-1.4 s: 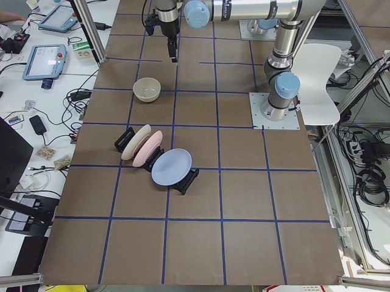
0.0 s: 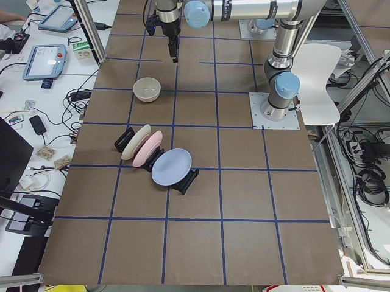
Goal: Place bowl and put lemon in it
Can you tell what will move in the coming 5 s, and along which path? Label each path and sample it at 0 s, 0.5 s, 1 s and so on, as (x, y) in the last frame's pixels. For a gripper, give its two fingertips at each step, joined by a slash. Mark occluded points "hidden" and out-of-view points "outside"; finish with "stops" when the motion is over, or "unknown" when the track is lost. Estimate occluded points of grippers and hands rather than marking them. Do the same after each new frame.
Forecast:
robot's right gripper: outside outside outside outside (170, 1)/outside (169, 7)/(168, 1) (170, 8)/(169, 3) (170, 7)/(170, 3) outside outside outside

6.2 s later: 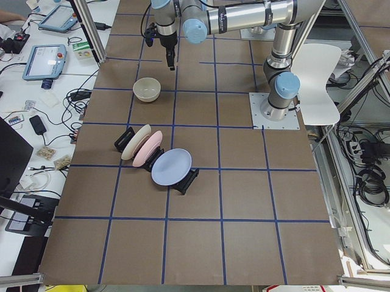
cream bowl: (147, 89) (147, 89) (147, 89) (147, 89) (147, 91) (148, 78) (149, 64) (160, 57) (170, 50) (171, 52) (172, 53)
robot's left gripper: (173, 70)/(173, 58) (156, 83)/(157, 70) (149, 101)/(151, 88) (147, 110)/(149, 98) (149, 106)/(149, 105) (148, 97)/(148, 97) (149, 75)/(149, 75) (161, 57)/(161, 57) (170, 61)/(170, 61) (171, 63)/(171, 63) (169, 67)/(169, 58)

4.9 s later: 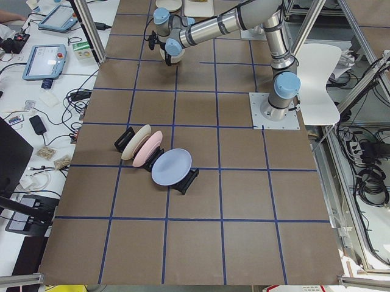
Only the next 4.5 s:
yellow lemon: hidden hidden hidden (176, 40) (176, 51) (173, 53) stops
robot's left gripper: (170, 67)/(170, 59) (167, 61)/(167, 50) (171, 56)/(171, 44) (174, 53)/(174, 42) (178, 55)/(177, 44) (177, 57)/(177, 46) (176, 56)/(176, 45) (180, 51)/(180, 40) (178, 52)/(178, 40) (177, 54)/(177, 42)
robot's right gripper: outside (179, 2)/outside (174, 28)/(175, 23) (173, 48)/(173, 43) (174, 58)/(175, 53) (171, 54)/(172, 46) (176, 30)/(177, 22) (188, 12)/(189, 4) outside outside

